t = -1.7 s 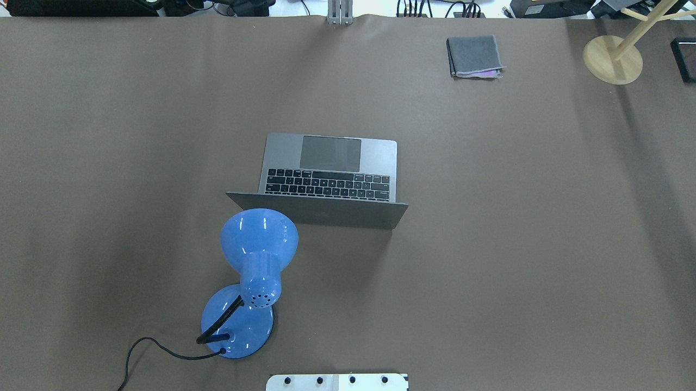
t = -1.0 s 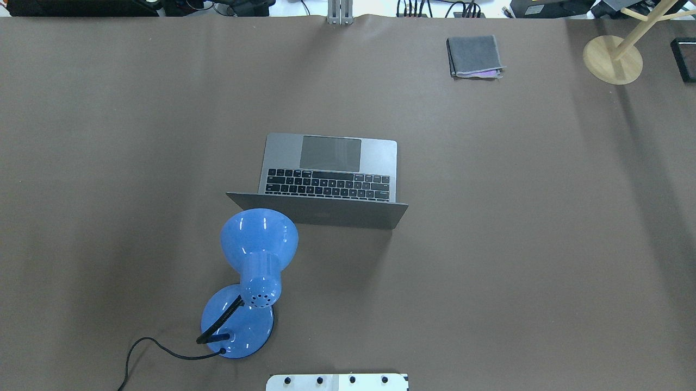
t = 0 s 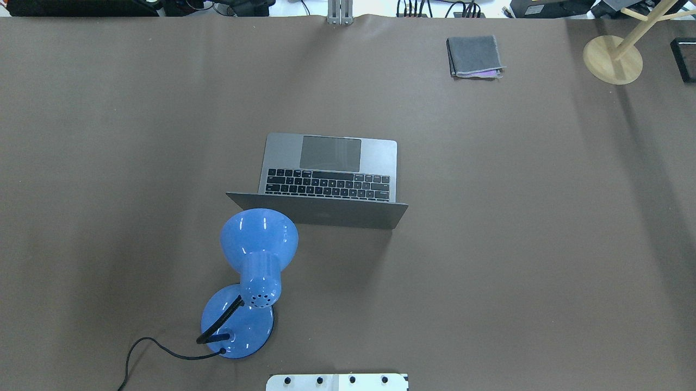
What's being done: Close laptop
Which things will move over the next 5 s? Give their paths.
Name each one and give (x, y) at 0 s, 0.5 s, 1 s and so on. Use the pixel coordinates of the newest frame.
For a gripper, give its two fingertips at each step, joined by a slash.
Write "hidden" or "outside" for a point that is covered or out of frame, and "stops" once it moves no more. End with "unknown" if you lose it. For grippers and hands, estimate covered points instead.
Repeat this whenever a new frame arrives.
robot's left gripper: outside outside outside outside (32, 82)/(72, 77) (120, 126)/(144, 119) (170, 163)/(170, 163) (196, 205)/(196, 205) (207, 232)/(207, 232) (222, 233)/(222, 233) (237, 232)/(237, 232)
robot's right gripper: outside outside outside outside (605, 95)/(643, 100) (530, 143)/(556, 149) (500, 200)/(500, 200) (478, 240)/(478, 240) (460, 261)/(460, 261) (435, 264)/(435, 264) (402, 246)/(402, 246)

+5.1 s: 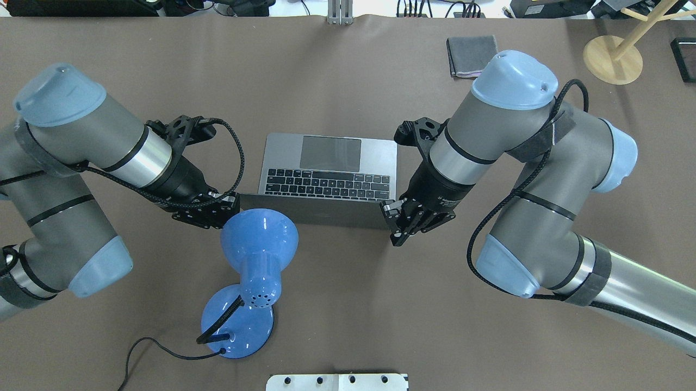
robot's left gripper: (241, 234)/(241, 234) (259, 232)/(259, 232) (268, 220)/(268, 220) (271, 179)/(271, 179) (276, 161)/(276, 161) (288, 147)/(288, 147) (292, 138)/(292, 138) (288, 136)/(288, 136) (295, 141)/(295, 141) (299, 141)/(299, 141) (296, 122)/(297, 122)
robot's right gripper: (395, 242)/(395, 242) (389, 223)/(389, 223) (393, 205)/(393, 205) (391, 186)/(391, 186) (384, 163)/(384, 163) (381, 143)/(381, 143) (378, 133)/(378, 133) (377, 132)/(377, 132) (374, 140)/(374, 140) (369, 131)/(369, 131) (375, 84)/(375, 84)

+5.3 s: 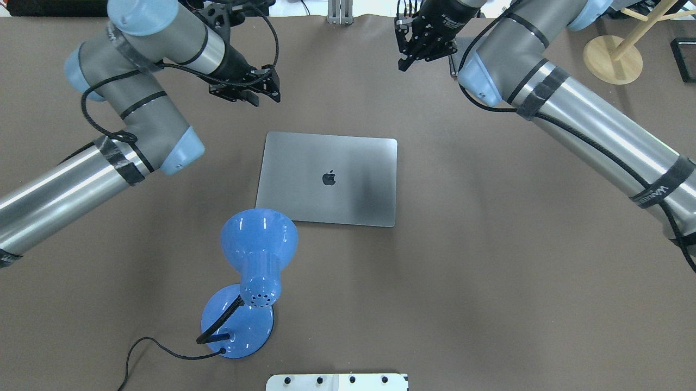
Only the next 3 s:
robot's left gripper: (260, 101)/(274, 99) (133, 64)/(170, 54) outside/(32, 75) outside outside outside outside
robot's right gripper: (402, 68)/(403, 68) (494, 61)/(518, 70) (613, 91)/(658, 86) outside outside outside outside

